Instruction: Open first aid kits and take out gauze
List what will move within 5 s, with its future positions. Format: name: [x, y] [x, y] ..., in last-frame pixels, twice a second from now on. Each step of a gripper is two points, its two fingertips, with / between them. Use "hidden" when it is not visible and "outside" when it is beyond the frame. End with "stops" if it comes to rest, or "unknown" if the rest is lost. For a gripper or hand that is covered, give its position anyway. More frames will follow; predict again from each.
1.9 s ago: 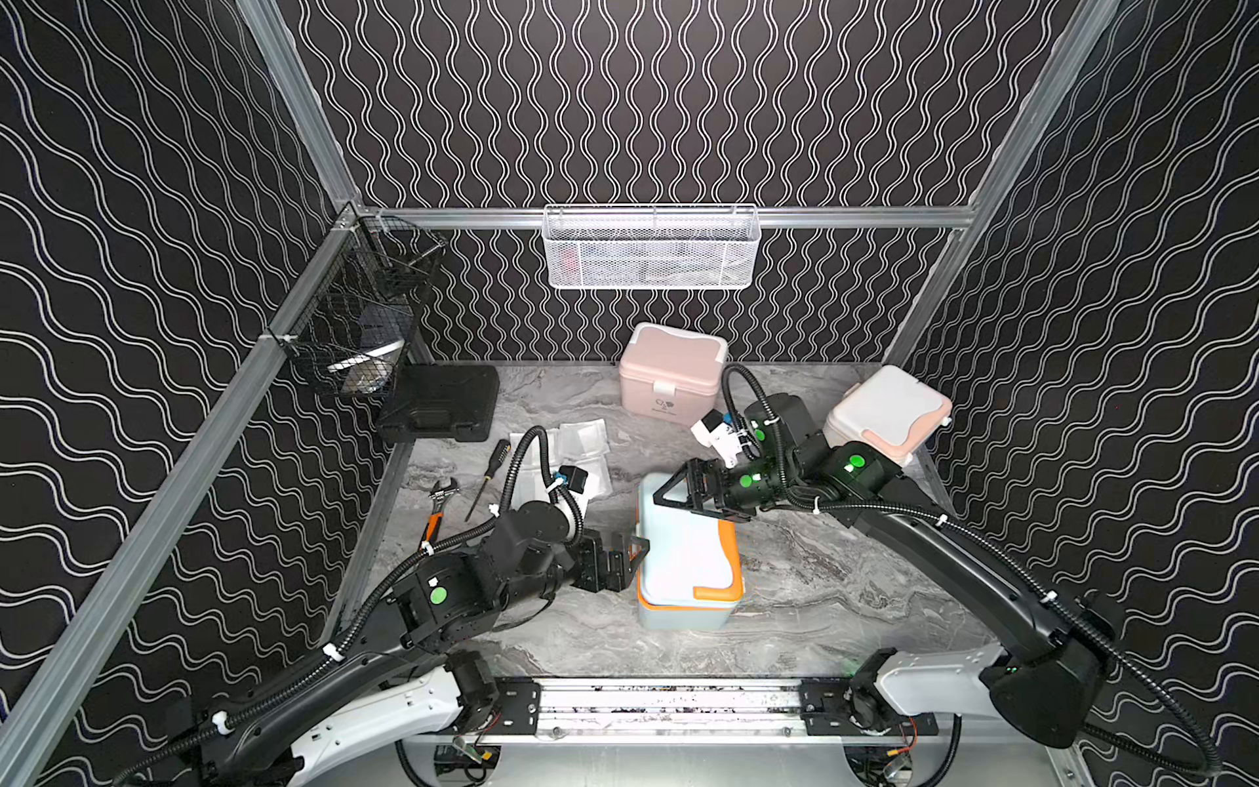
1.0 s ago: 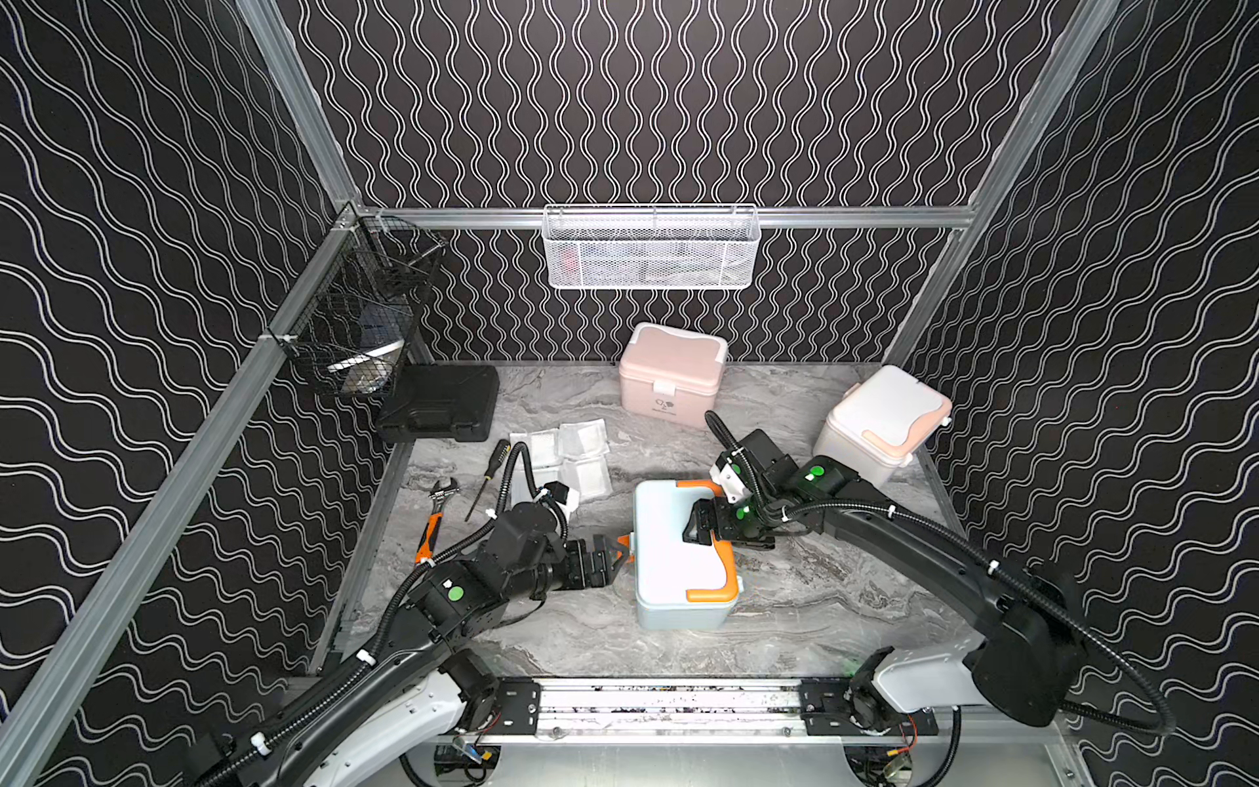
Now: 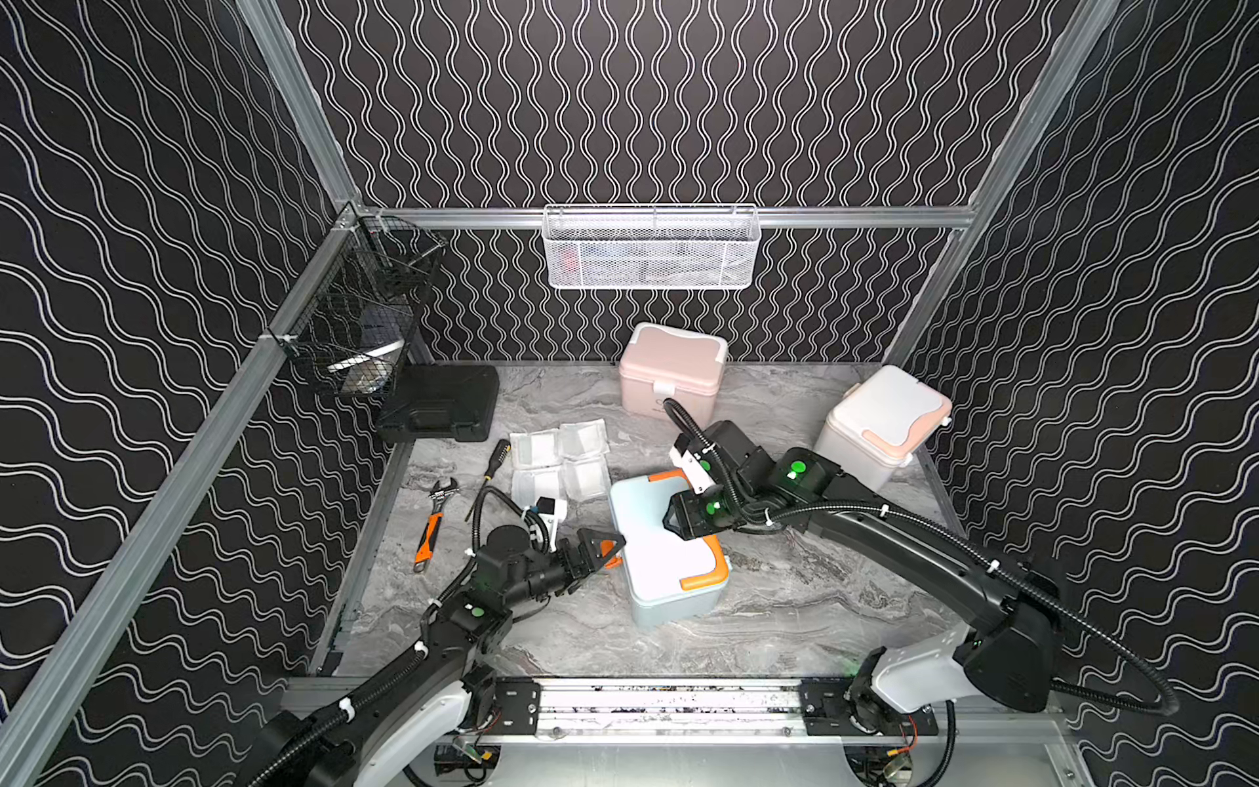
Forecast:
robot's right gripper: [664, 524]/[687, 518] [649, 536]/[666, 530] [649, 535]/[665, 530] [649, 535]/[666, 530] [654, 536]/[671, 531] [654, 536]/[671, 531] [654, 536]/[671, 531] [653, 536]/[670, 531] [648, 534]/[665, 530] [648, 534]/[669, 528] [677, 509]/[728, 498]

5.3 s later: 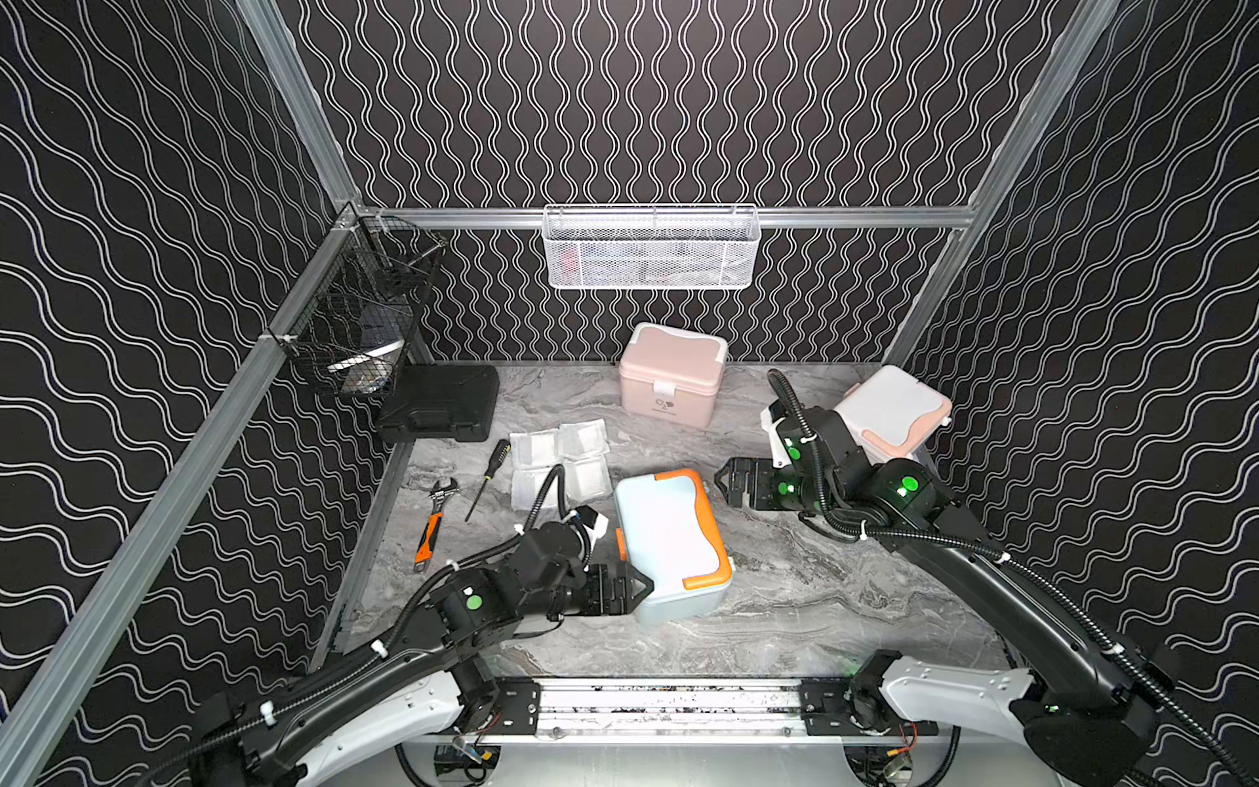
light blue first aid box with orange handle: [673, 547] [714, 523] [748, 497] [762, 481] [766, 469] [769, 420] [771, 395] stops
robot's left gripper: [611, 589]/[653, 586] [665, 553]/[709, 555] [712, 488]/[754, 488] [696, 450]/[735, 446] [635, 461]/[679, 460] [644, 478]/[690, 479] [718, 440]/[768, 449] [807, 412]/[851, 423] [826, 408]/[865, 417] [836, 430]/[869, 436] [831, 471]/[862, 478]
robot's right gripper: [716, 479]/[768, 481] [731, 487]/[783, 494] [753, 501]/[805, 514] [729, 545]/[775, 554] [720, 509]/[759, 521] [740, 439]/[775, 451] [770, 395]/[809, 416] [883, 410]/[908, 445] [907, 410]/[925, 447] [893, 414]/[908, 446] [882, 417]/[903, 450]

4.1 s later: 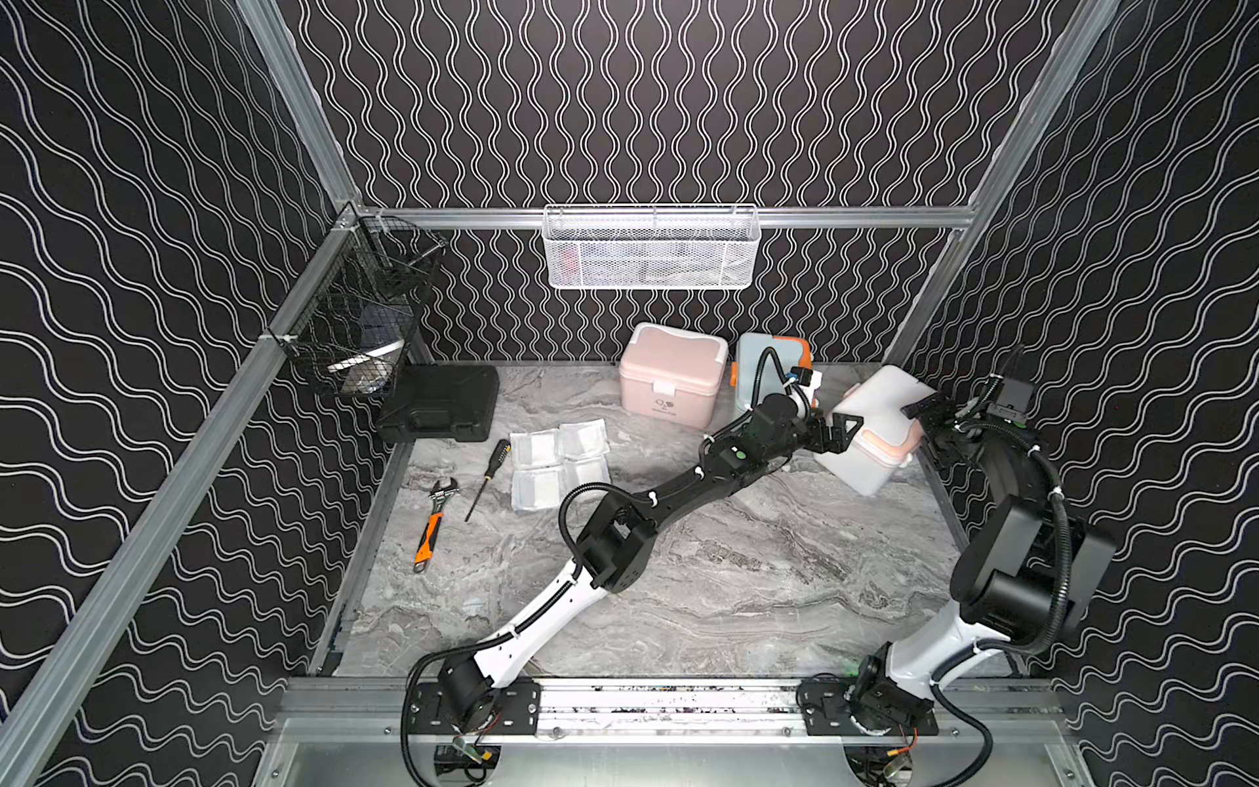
white first aid box with peach handle: [881, 429] [879, 428] [876, 428] [873, 427] [867, 432] [856, 455] [827, 492] [817, 501] [812, 503] [768, 517] [714, 533]
robot's left gripper: [823, 410]/[862, 418] [842, 432]/[874, 439] [812, 478]/[844, 485] [768, 444]/[807, 451] [729, 496]/[768, 504] [726, 508]/[766, 517] [718, 516]/[758, 526] [733, 481]/[775, 493] [764, 471]/[803, 484] [749, 526]/[789, 539] [671, 552]/[711, 562]
robot's right gripper: [904, 409]/[921, 445] [890, 413]/[905, 445] [875, 410]/[902, 444] [868, 364]/[906, 393] [882, 354]/[919, 377] [871, 380]/[910, 401] [821, 414]/[862, 435] [837, 424]/[882, 455] [850, 457]/[885, 499] [792, 461]/[827, 490] [709, 488]/[744, 506]

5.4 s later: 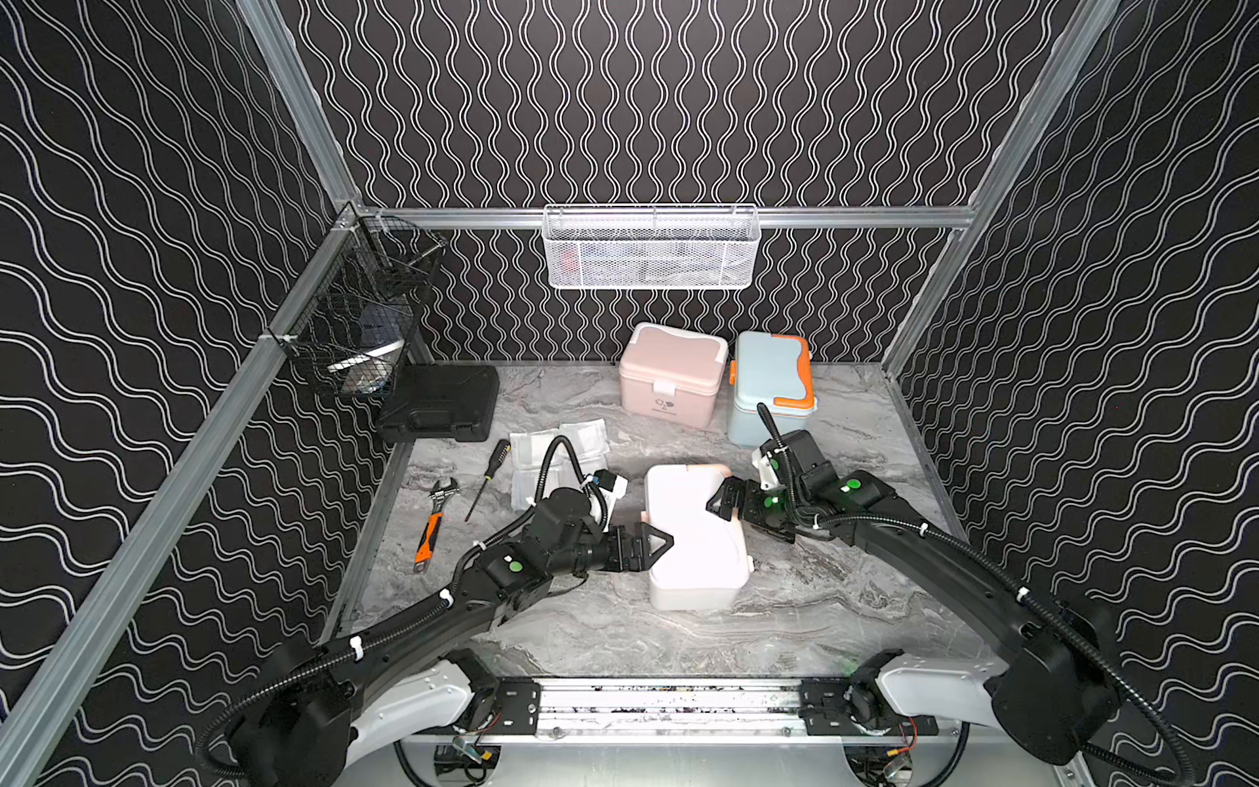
robot's left gripper: [637, 542]/[672, 541] [641, 530]/[660, 514] [654, 522]/[659, 503] [646, 520]/[648, 500] [625, 502]/[642, 490] [609, 529]/[648, 522] [620, 527]/[664, 526] [584, 540]/[629, 534] [590, 529]/[632, 521] [624, 523]/[662, 516] [631, 530]/[669, 525]
robot's right gripper: [708, 507]/[750, 524] [694, 513]/[727, 512] [680, 521]/[703, 518] [677, 511]/[699, 508] [685, 515]/[721, 511] [707, 516]/[754, 512] [708, 525]/[754, 522] [712, 526]/[758, 523] [718, 519]/[763, 518] [720, 517]/[760, 521] [704, 531]/[733, 535]

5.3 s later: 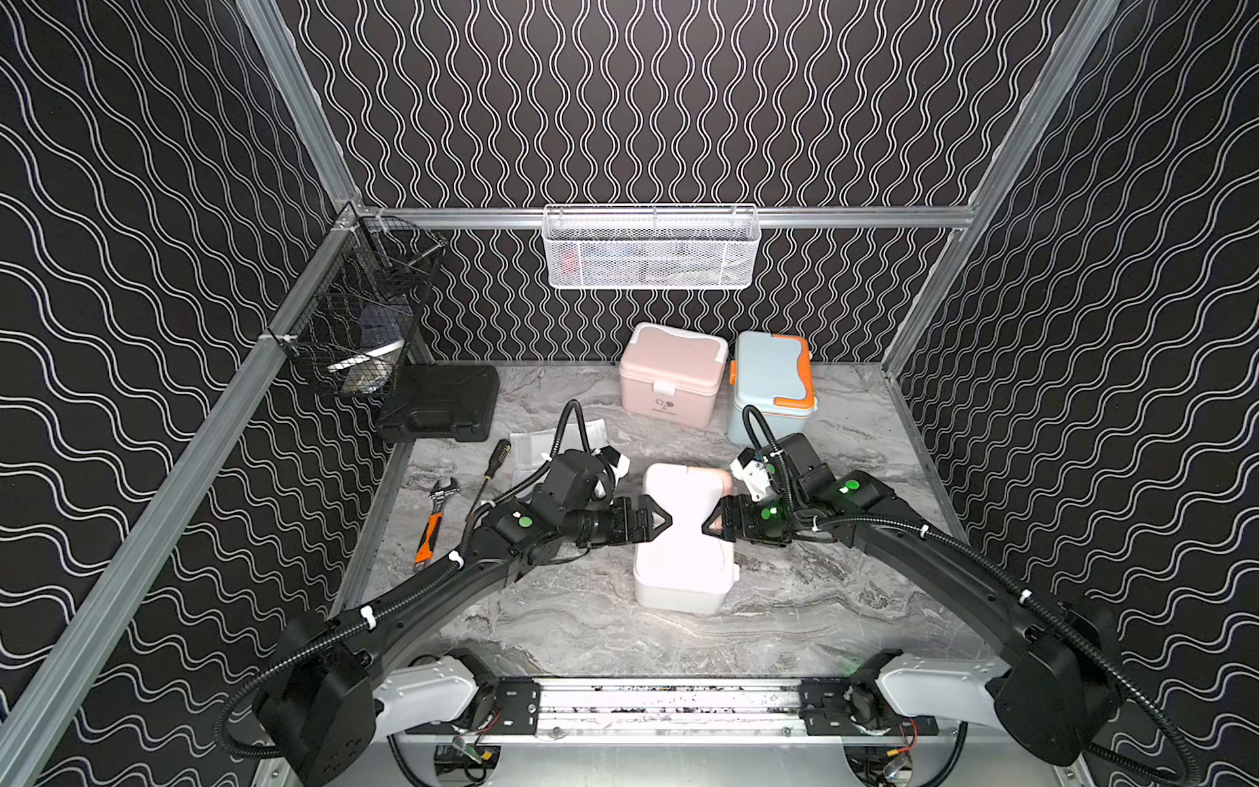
robot's left gripper: [633, 526]/[671, 520] [635, 519]/[674, 512] [639, 514]/[677, 508] [646, 514]/[682, 506] [638, 523]/[672, 510] [645, 505]/[674, 490] [658, 481]/[686, 467] [632, 519]/[668, 504] [643, 516]/[677, 502] [649, 516]/[679, 499] [661, 496]/[684, 475]
robot's right gripper: [703, 530]/[735, 534] [706, 525]/[741, 530] [707, 525]/[742, 529] [704, 525]/[739, 529] [693, 521]/[727, 526] [693, 504]/[736, 509] [715, 490]/[759, 498] [710, 508]/[745, 516] [707, 513]/[742, 520] [706, 514]/[740, 522] [708, 502]/[750, 513]

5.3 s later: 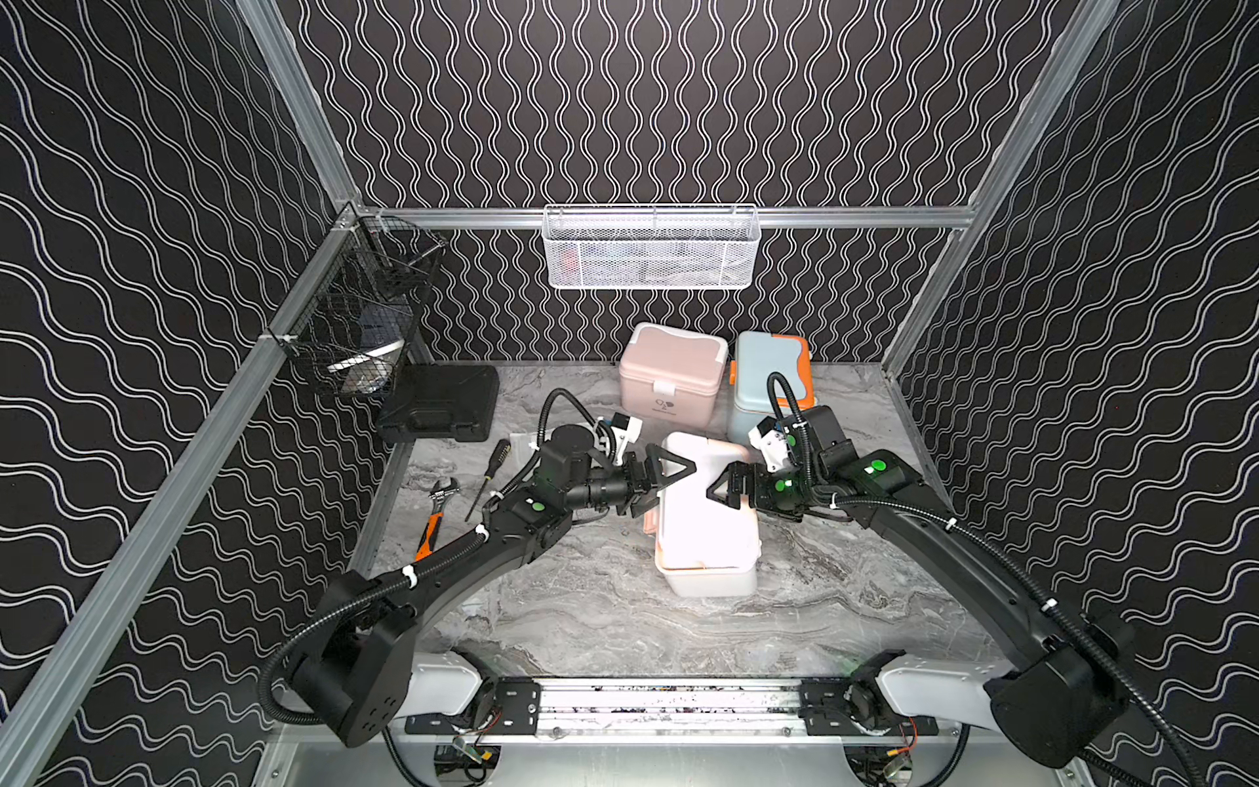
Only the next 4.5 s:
white first aid box with peach handle: [706, 519] [702, 521] [713, 518] [729, 516] [737, 515] [744, 517] [752, 520] [758, 522] [750, 529] [749, 529]
robot's left gripper: [675, 490]/[695, 467] [693, 486]/[715, 463] [769, 473]/[798, 458] [774, 469]/[818, 469] [741, 475]/[785, 477] [688, 510]/[731, 506] [690, 515]/[730, 510] [684, 511]/[724, 506] [678, 493]/[725, 495] [693, 487]/[721, 492]
robot's right gripper: [708, 494]/[750, 505] [729, 487]/[769, 504] [781, 450]/[826, 470] [807, 459]/[857, 483] [796, 447]/[844, 466] [722, 456]/[761, 460] [738, 480]/[787, 486] [772, 489]/[819, 509] [766, 484]/[810, 506] [768, 481]/[809, 503]

